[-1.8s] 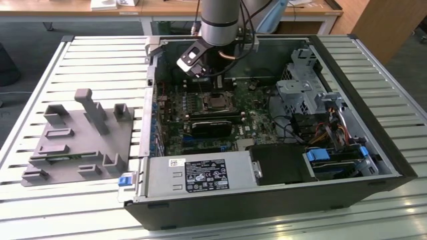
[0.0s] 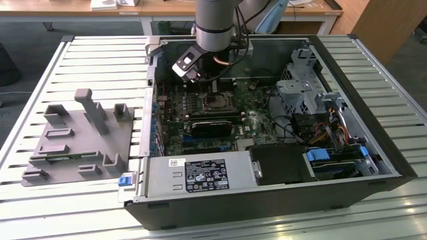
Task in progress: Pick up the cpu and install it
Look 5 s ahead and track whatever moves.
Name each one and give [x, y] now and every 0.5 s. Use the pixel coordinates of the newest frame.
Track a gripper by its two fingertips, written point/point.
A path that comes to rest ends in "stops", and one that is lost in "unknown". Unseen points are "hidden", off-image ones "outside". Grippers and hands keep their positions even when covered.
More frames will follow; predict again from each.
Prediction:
gripper: [212, 109]/[212, 109] [213, 108]/[213, 108] [213, 106]/[213, 106] [214, 106]/[214, 106] [217, 106]/[217, 106] [219, 106]/[219, 106] [219, 106]/[219, 106] stops

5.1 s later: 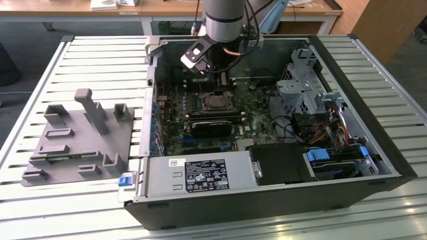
gripper: [219, 103]/[219, 102] [219, 102]/[219, 102] [219, 101]/[219, 101] [219, 101]/[219, 100] [219, 100]/[219, 100] [219, 99]/[219, 99] [219, 98]/[219, 98] [219, 98]/[219, 98] [219, 97]/[219, 97] [220, 95]/[220, 95] [220, 91]/[220, 91]

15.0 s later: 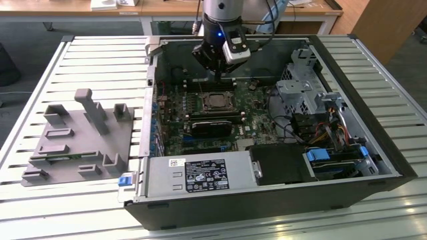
gripper: [218, 90]/[218, 90] [218, 90]/[218, 90] [218, 90]/[217, 90] [218, 90]/[217, 90] [216, 90]/[216, 90] [214, 91]/[214, 91] [213, 91]/[213, 91] [212, 91]/[212, 91] [210, 91]/[210, 91] [206, 91]/[206, 91] [202, 92]/[202, 92]

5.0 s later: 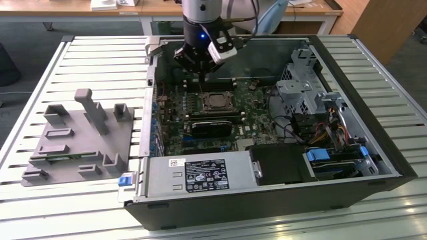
metal CPU socket lever: [201, 87] [201, 87] [201, 87] [201, 87] [201, 87] [201, 87] [207, 87] [213, 88] stops
gripper: [202, 92]/[202, 92] [199, 92]/[198, 92] [196, 92]/[195, 92] [194, 91]/[194, 91] [193, 90]/[193, 90] [194, 88]/[194, 88] [200, 88]/[199, 88] [208, 88]/[207, 88] stops

